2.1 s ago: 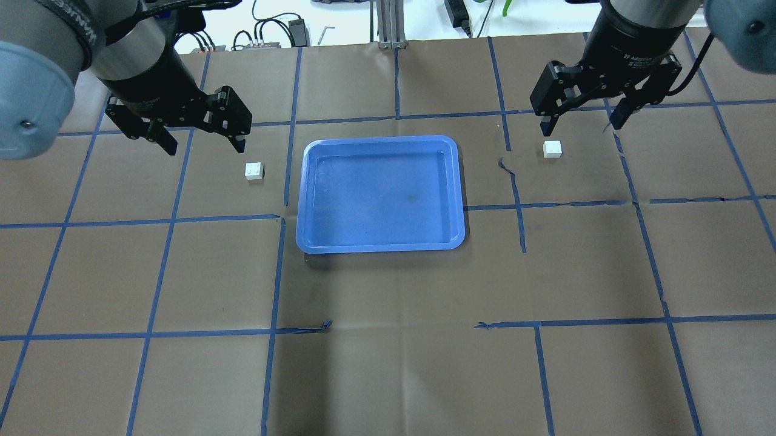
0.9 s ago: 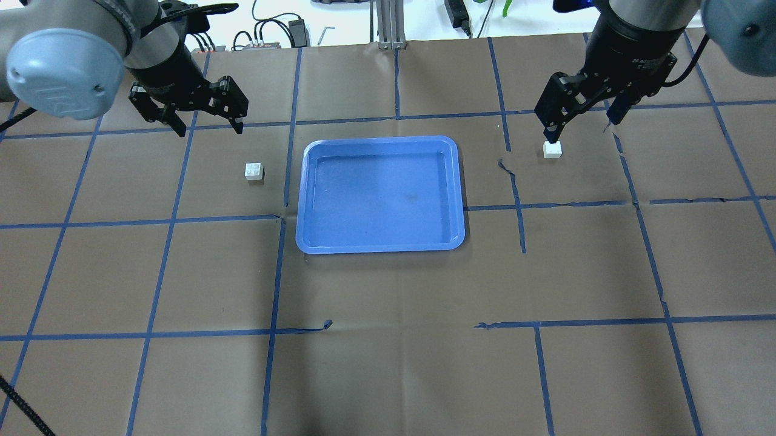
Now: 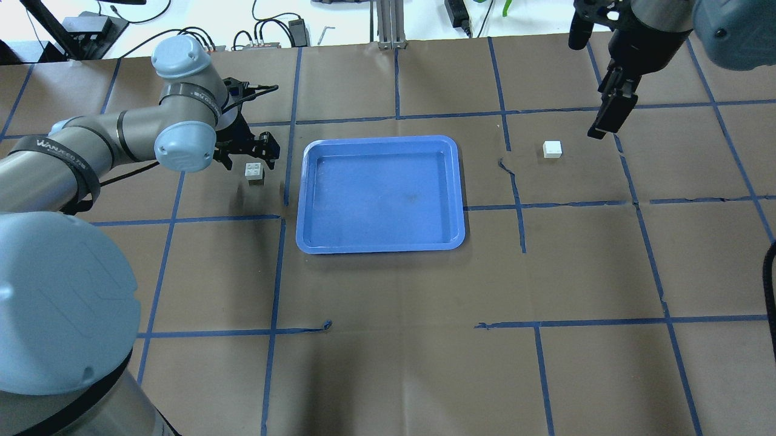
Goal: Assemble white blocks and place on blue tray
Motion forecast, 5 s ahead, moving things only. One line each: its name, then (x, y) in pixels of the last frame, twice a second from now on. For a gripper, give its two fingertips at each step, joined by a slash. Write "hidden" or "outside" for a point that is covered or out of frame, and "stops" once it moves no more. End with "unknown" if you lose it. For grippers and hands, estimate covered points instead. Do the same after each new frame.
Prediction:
white block: (253, 171) (253, 171) (255, 165) (269, 161) (320, 172) (356, 187) (369, 193) hidden hidden (372, 203) (372, 203)
white block: (552, 149) (552, 149) (552, 149) (552, 149) (552, 149) (552, 149) (554, 146) (559, 140) (567, 131) (561, 136) (520, 151)
robot's left gripper: (232, 166)/(271, 165) (240, 171)/(272, 170) (249, 169)/(264, 168) (263, 158)/(279, 159) (324, 166)/(339, 171) (361, 182)/(371, 193) (375, 186)/(378, 200) (376, 193)/(377, 207) (378, 196)/(380, 216) (373, 168)/(378, 207) (333, 142)/(342, 186)
robot's right gripper: (592, 135)/(602, 94) (587, 133)/(582, 94) (571, 149)/(563, 114) (560, 167)/(551, 134) (560, 172)/(551, 139) (561, 169)/(553, 137) (555, 159)/(552, 145) (561, 147)/(558, 133) (571, 138)/(568, 124) (570, 141)/(567, 126) (524, 160)/(522, 146)

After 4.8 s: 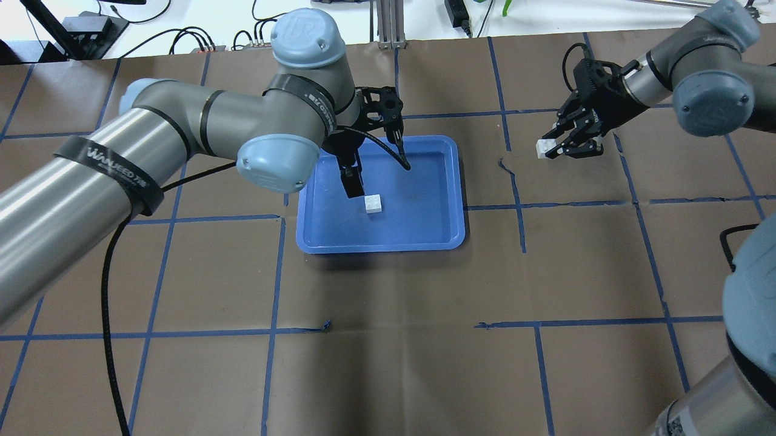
white block: (546, 148) (471, 156) (423, 168) (398, 184) (391, 198) (388, 205) stops
robot's left gripper: (351, 150)/(358, 191) (299, 140)/(310, 189) (261, 148)/(298, 187) (218, 134)/(281, 141) (174, 126)/(240, 125) stops
robot's right gripper: (547, 154)/(545, 140) (470, 164)/(470, 150) (411, 175)/(413, 160) (396, 193)/(398, 178) (391, 207)/(392, 192) (389, 214)/(390, 200) stops

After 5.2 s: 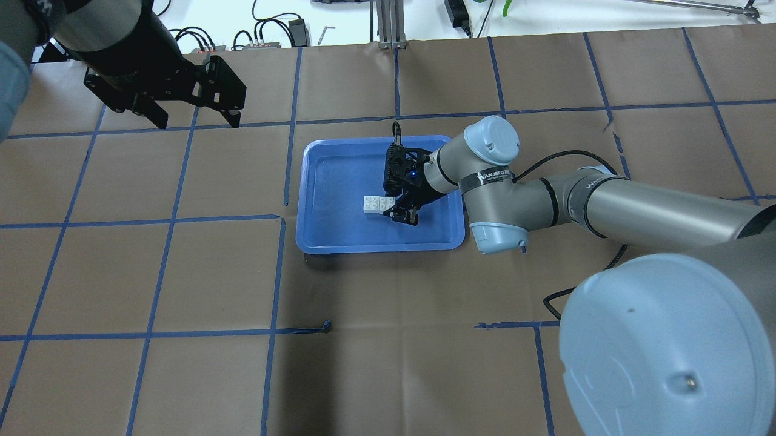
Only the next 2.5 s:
robot's right gripper: (387, 214)/(389, 198) (388, 217)/(392, 186) (394, 201)/(404, 165) (430, 184)/(452, 153) (480, 174)/(521, 156) (534, 154)/(596, 150)

